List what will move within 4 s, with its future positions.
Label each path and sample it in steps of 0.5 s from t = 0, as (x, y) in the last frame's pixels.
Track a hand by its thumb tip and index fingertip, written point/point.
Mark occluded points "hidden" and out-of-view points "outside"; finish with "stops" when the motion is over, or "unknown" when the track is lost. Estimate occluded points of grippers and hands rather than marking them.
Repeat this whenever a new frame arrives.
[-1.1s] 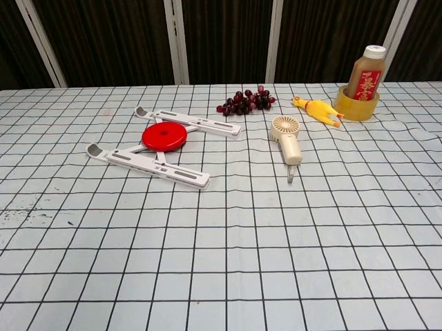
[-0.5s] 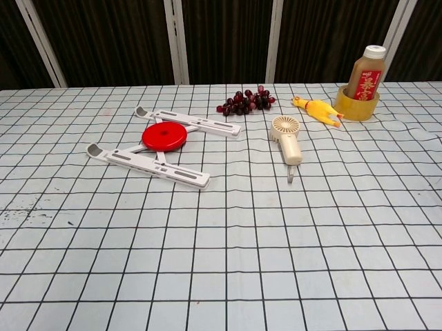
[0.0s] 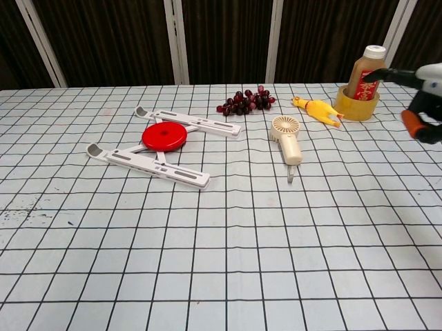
robot hand: (405, 114)/(364, 79) (323, 137)/(296, 114) (314, 150)/(291, 128) (312, 154)/(290, 133) (311, 155)/(290, 134) (311, 159)/(289, 136) (310, 163)/(289, 138) (309, 123)/(287, 101) outside

